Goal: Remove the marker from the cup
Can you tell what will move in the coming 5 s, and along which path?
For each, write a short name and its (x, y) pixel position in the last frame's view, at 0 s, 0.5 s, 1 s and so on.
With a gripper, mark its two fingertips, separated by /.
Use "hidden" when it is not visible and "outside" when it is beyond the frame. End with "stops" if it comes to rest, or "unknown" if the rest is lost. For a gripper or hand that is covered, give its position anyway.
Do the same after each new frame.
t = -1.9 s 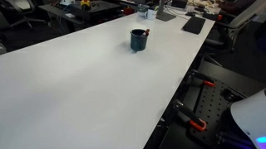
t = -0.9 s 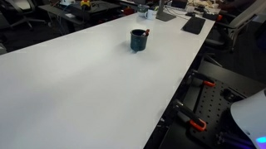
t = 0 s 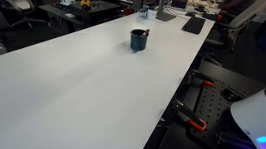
gripper: (151, 2)/(137, 7) (147, 4)/(135, 7) (148, 10)/(138, 13) (148, 19)/(140, 21) (147, 20)/(139, 22) (148, 19)/(140, 22) (148, 21)/(140, 24) (151, 25)/(144, 28) (152, 28)/(145, 32) stops

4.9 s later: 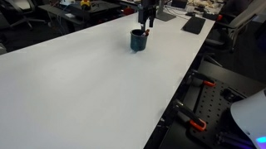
gripper: (151, 27)/(144, 31) (149, 32)/(146, 33) (148, 32)/(148, 32) (148, 29)/(145, 31) (149, 24)/(142, 28) (148, 26)/(141, 30) (147, 31)/(143, 34) (145, 33)/(145, 33) (146, 32)/(144, 34) (145, 26)/(140, 30) (143, 24)/(137, 28)

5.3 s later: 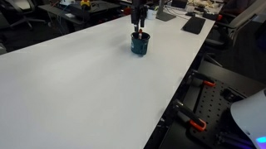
red-capped marker: (140, 40) (140, 40) (140, 40) (144, 40) (144, 40) (148, 26) (152, 9) (148, 4) (135, 11) (123, 19) (131, 37)
gripper: (142, 27)/(137, 31) (142, 30)/(138, 33) (141, 31)/(139, 33) (140, 30)/(139, 31) (140, 30)/(139, 31) (142, 18)/(141, 18) outside outside outside (117, 7)/(116, 7) (124, 26)/(124, 27)

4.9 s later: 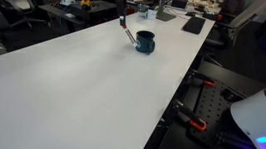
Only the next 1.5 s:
red-capped marker: (130, 36) (137, 46) (141, 53) (141, 55)
gripper: (123, 24)/(123, 25) (131, 38)/(131, 38) (134, 45)/(134, 46) (134, 45)/(134, 46)

